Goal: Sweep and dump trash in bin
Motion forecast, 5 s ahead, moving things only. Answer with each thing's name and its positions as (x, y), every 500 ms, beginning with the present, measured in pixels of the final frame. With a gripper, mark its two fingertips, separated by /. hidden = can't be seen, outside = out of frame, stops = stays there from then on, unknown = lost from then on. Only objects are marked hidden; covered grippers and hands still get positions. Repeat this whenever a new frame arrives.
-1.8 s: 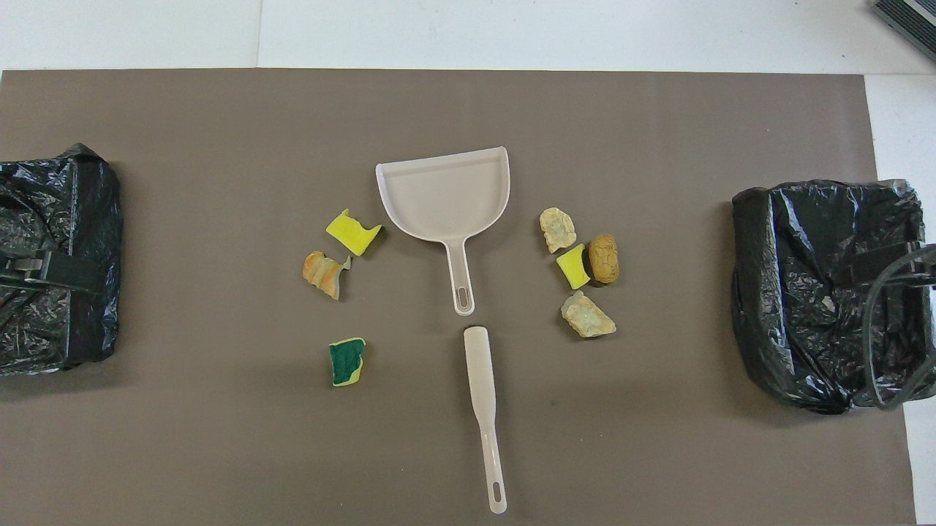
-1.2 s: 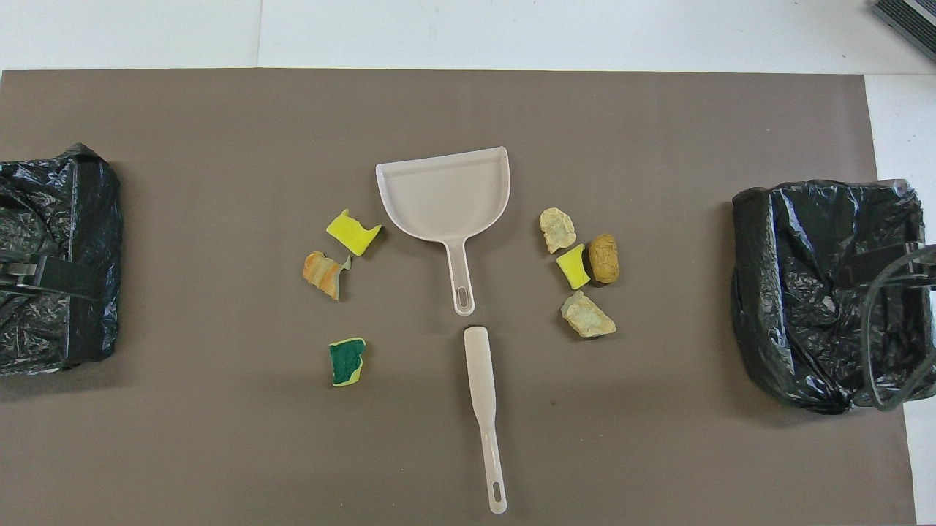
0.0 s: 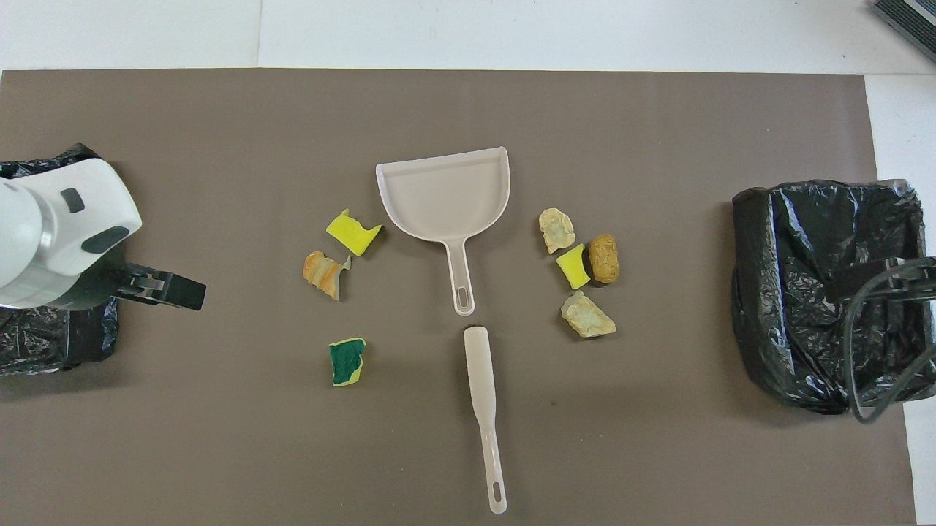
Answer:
beige dustpan: (446, 210) (446, 210) (446, 210) (446, 210) (446, 210) (446, 210) (437, 213) (458, 203) (509, 191) (567, 197) (570, 222)
beige hand brush: (484, 415) (484, 415) (484, 415) (484, 415) (484, 415) (484, 415) (481, 415) (474, 415) (463, 410) (451, 401) (449, 395)
robot's left gripper: (190, 296)/(114, 282) (277, 305)/(206, 293) (366, 330)/(301, 324) (442, 372)/(383, 369) (494, 442)/(436, 435) (507, 447)/(452, 441) (510, 445)/(457, 440) (492, 443)/(463, 441) (466, 439)/(452, 439) (459, 425)/(444, 426) (457, 418)/(443, 419)
robot's right gripper: (915, 291)/(833, 292) (836, 249)/(758, 254) (650, 204)/(586, 207) (569, 231)/(511, 236) (500, 263)/(445, 273) (477, 269)/(427, 280) (465, 280)/(446, 284) (489, 269)/(471, 273) (577, 235)/(560, 245) (669, 224)/(661, 242) (664, 223)/(662, 243)

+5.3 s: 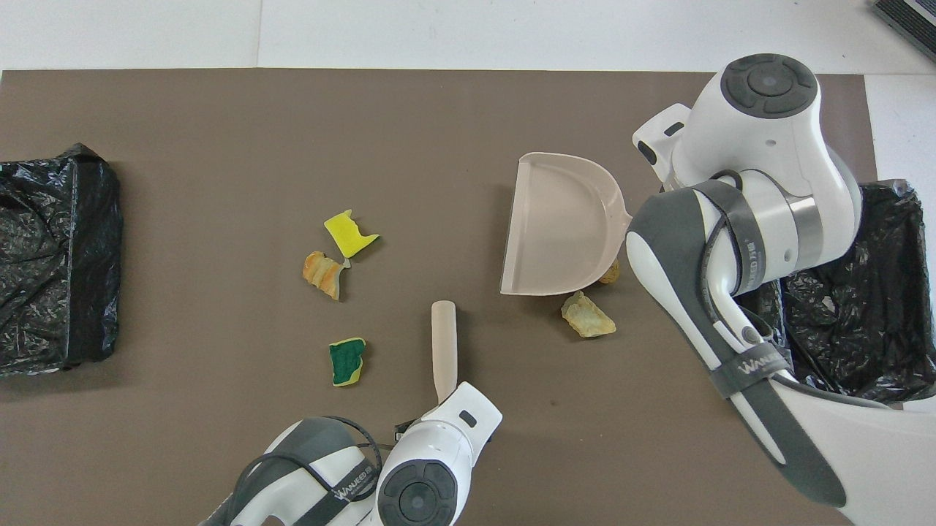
beige dustpan: (576, 226) (575, 226) (575, 226) (560, 231) (527, 247) (493, 268) (464, 270) (461, 274) (465, 284) stops
beige hand brush: (446, 393) (442, 392) (436, 389) (363, 343) (308, 318) (279, 311) (254, 331) (247, 358) (259, 312) (280, 287) (277, 294)
robot's left gripper: (455, 415)/(438, 416) (456, 415)/(437, 416) (444, 410)/(428, 412) (378, 365)/(362, 370) (321, 336)/(306, 343) (305, 329)/(290, 338) (268, 343)/(252, 352) (272, 387)/(255, 397) (284, 325)/(267, 332) (275, 308)/(259, 308) (276, 316)/(260, 315)
robot's right gripper: (667, 222)/(666, 243) (666, 223)/(665, 243) (666, 223)/(665, 243) (658, 224)/(657, 244) (599, 249)/(597, 269) (569, 265)/(567, 284) (539, 271)/(536, 289) stops

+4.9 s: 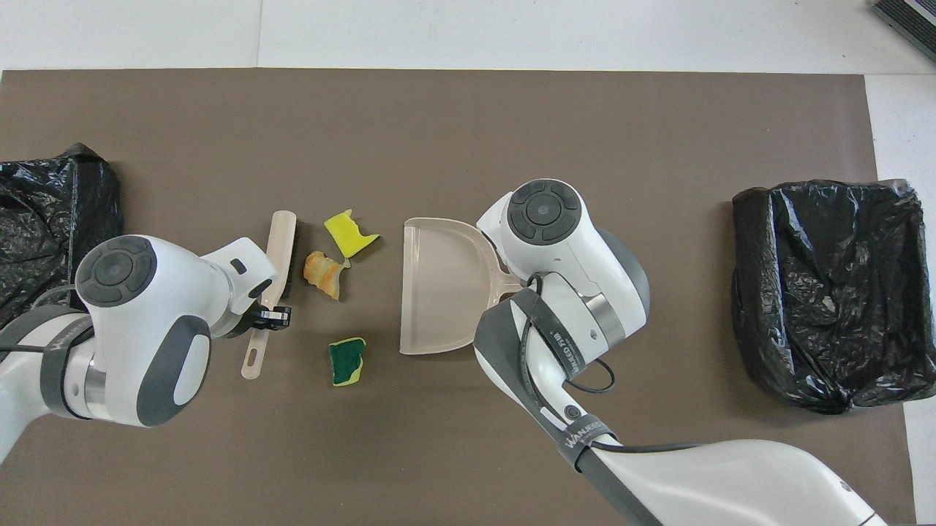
beige dustpan: (464, 286) (464, 286) (464, 286) (462, 291) (455, 304) (462, 316) (466, 320) (466, 319) (473, 310) (494, 294) (497, 301)
beige hand brush: (268, 292) (339, 308) (414, 350) (379, 337) (342, 390) (353, 408) (367, 395) (380, 371) (375, 351) (366, 370) (364, 374)
notched yellow sponge piece: (350, 234) (393, 255) (466, 285) (465, 286) (462, 297) (468, 311) (470, 316) (472, 316) (478, 307) (503, 290) (506, 296)
orange striped bread piece: (325, 273) (381, 295) (450, 325) (446, 330) (449, 343) (448, 356) (447, 359) (446, 357) (450, 345) (471, 332) (477, 340)
green and yellow sponge piece: (347, 361) (347, 361) hidden hidden hidden (355, 357) (377, 344) (409, 325) (412, 310) (404, 301) (404, 298)
robot's left gripper: (270, 317)/(255, 316) (339, 333)/(324, 331) (417, 375)/(402, 373) (399, 358)/(383, 364) (368, 395)/(356, 408) (373, 424)/(360, 435) (400, 413)/(384, 419) (422, 386)/(407, 390) (389, 371)/(374, 376) (392, 412)/(375, 415) (373, 391)/(358, 396)
robot's right gripper: (539, 274)/(539, 292) (539, 274)/(539, 292) (539, 274)/(540, 293) (537, 270)/(539, 289) (532, 269)/(537, 287) (544, 290)/(547, 309) (544, 306)/(545, 325) (544, 305)/(545, 325) (549, 300)/(549, 320) (579, 284)/(576, 304) (585, 278)/(587, 298)

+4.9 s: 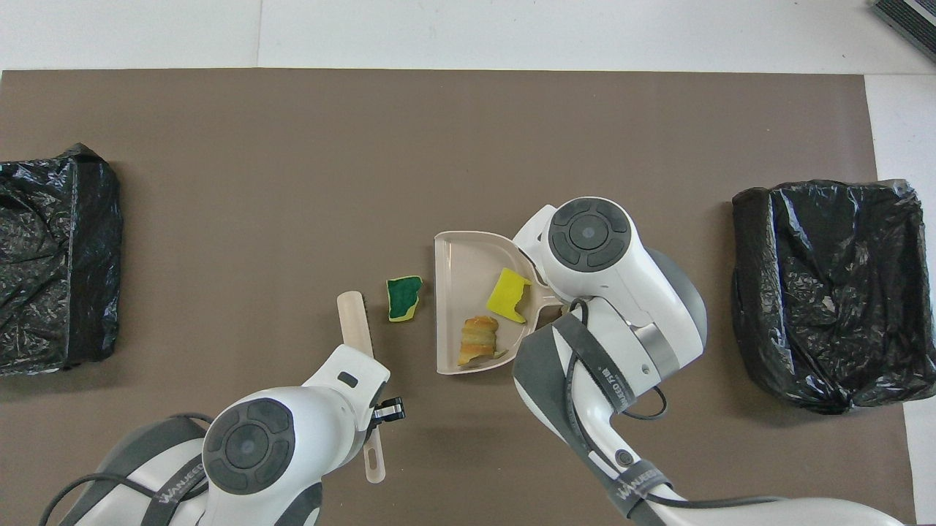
beige dustpan: (499, 301) (493, 303) (478, 308) (478, 308) (482, 303) (502, 278) (578, 240) (729, 208) (873, 244) (935, 281) (935, 295)
beige hand brush: (363, 384) (370, 353) (416, 365) (423, 345) (378, 335) (384, 368) (402, 414) (419, 454) (440, 454) stops
notched yellow sponge piece: (507, 295) (501, 297) (490, 299) (489, 291) (468, 290) (487, 265) (566, 228) (722, 198) (871, 233) (935, 268) (935, 282)
orange striped bread piece: (478, 340) (472, 341) (458, 343) (461, 342) (459, 340) (474, 315) (544, 280) (687, 250) (831, 284) (911, 319) (907, 333)
green and yellow sponge piece: (404, 298) (408, 299) (453, 304) (478, 298) (438, 300) (457, 274) (532, 235) (684, 201) (833, 235) (911, 271) (905, 287)
robot's left gripper: (378, 408)/(362, 413) (379, 374)/(364, 377) (427, 391)/(412, 391) (437, 370)/(421, 371) (384, 351)/(368, 355) (385, 373)/(369, 378) (415, 451)/(398, 454) (433, 480)/(417, 484) (426, 428)/(374, 440) (367, 354)/(306, 362) (233, 302)/(165, 299)
robot's right gripper: (581, 284)/(582, 304) (568, 285)/(570, 305) (555, 294)/(555, 314) (555, 294)/(556, 314) (556, 294)/(556, 314) (572, 282)/(570, 302) (660, 243)/(656, 265) (831, 231)/(825, 253) outside outside outside

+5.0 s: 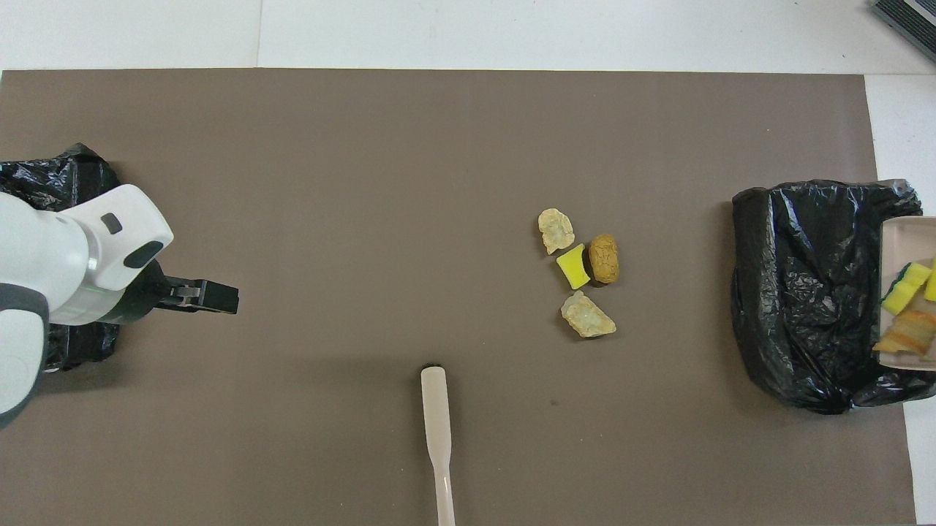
beige dustpan: (935, 295) (935, 291) (935, 293) (926, 308) (835, 268) (658, 242) (505, 234) (432, 245) (415, 244) stops
notched yellow sponge piece: (935, 282) (912, 284) (873, 291) (875, 292) hidden hidden (877, 289) stops
orange striped bread piece: (907, 333) (849, 315) (826, 307) (826, 307) hidden hidden (826, 307) stops
green and yellow sponge piece: (905, 288) (860, 280) (847, 256) (847, 256) hidden hidden (847, 256) stops
robot's left gripper: (231, 301)/(162, 298) (149, 281)/(71, 277) (124, 261)/(41, 257) (112, 260)/(28, 257) (97, 253)/(13, 251) (97, 254)/(13, 250) (97, 250)/(13, 246) (98, 250)/(14, 246) (106, 244)/(24, 240) (137, 240)/(59, 234) (232, 236)/(163, 223)
robot's right gripper: outside outside outside outside outside (723, 301)/(699, 312) (529, 306)/(507, 309) (435, 316)/(415, 317) (429, 307)/(407, 307) (475, 303)/(418, 303) (509, 385)/(443, 388)

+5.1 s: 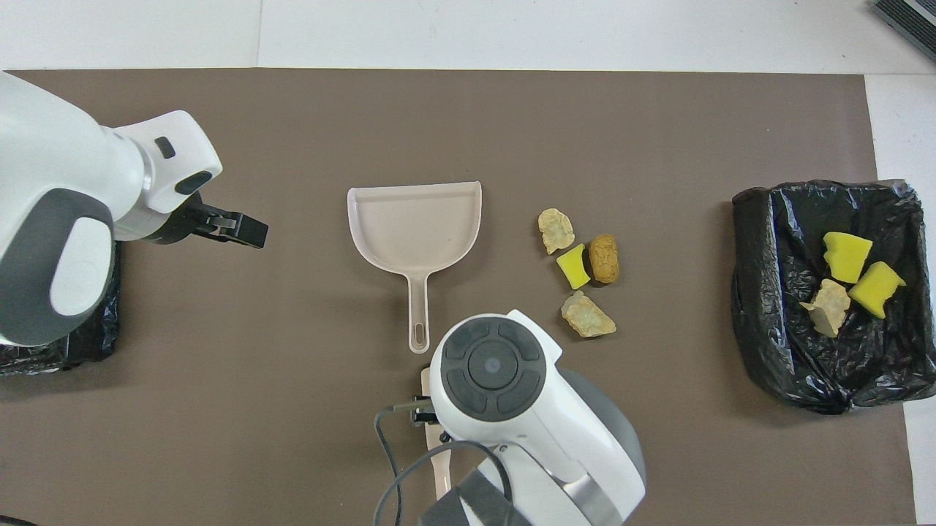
beige dustpan: (415, 244) (415, 244) (415, 244) (416, 245) (417, 245) (415, 244) (406, 235) (385, 211) (364, 198) (376, 241) (386, 281)
beige hand brush: (440, 454) (440, 454) (440, 454) (440, 454) (445, 452) (492, 422) (586, 349) (644, 298) (593, 316) (565, 320) (602, 324)
small square yellow sponge piece: (573, 266) (573, 266) (573, 266) (573, 266) (573, 266) (573, 266) (573, 266) (568, 268) (538, 277) (512, 281) (503, 281)
brown nugget: (603, 259) (603, 259) (603, 259) (603, 259) (603, 259) (603, 259) (603, 259) (597, 260) (563, 271) (536, 278) (531, 279)
pale angular bread chunk: (588, 316) (588, 316) (588, 316) (588, 316) (588, 316) (588, 316) (588, 316) (585, 316) (570, 321) (557, 330) (560, 330)
robot's left gripper: (254, 234)/(187, 220) (375, 237)/(315, 229) (435, 297)/(381, 291) (424, 310)/(393, 310) (422, 308)/(398, 308) (419, 308)/(401, 308) (410, 301)/(392, 301) (384, 274)/(365, 273) (328, 265)/(309, 257) (299, 287)/(288, 271) (297, 304)/(292, 286)
robot's right gripper: (508, 412)/(442, 415) (490, 496)/(428, 505) (480, 498)/(425, 506) (463, 508)/(438, 512) (458, 508)/(443, 510) (498, 487)/(482, 487) (608, 399)/(592, 399) (673, 340)/(658, 343) (619, 360)/(604, 363) (573, 370)/(557, 369) (609, 376)/(593, 373)

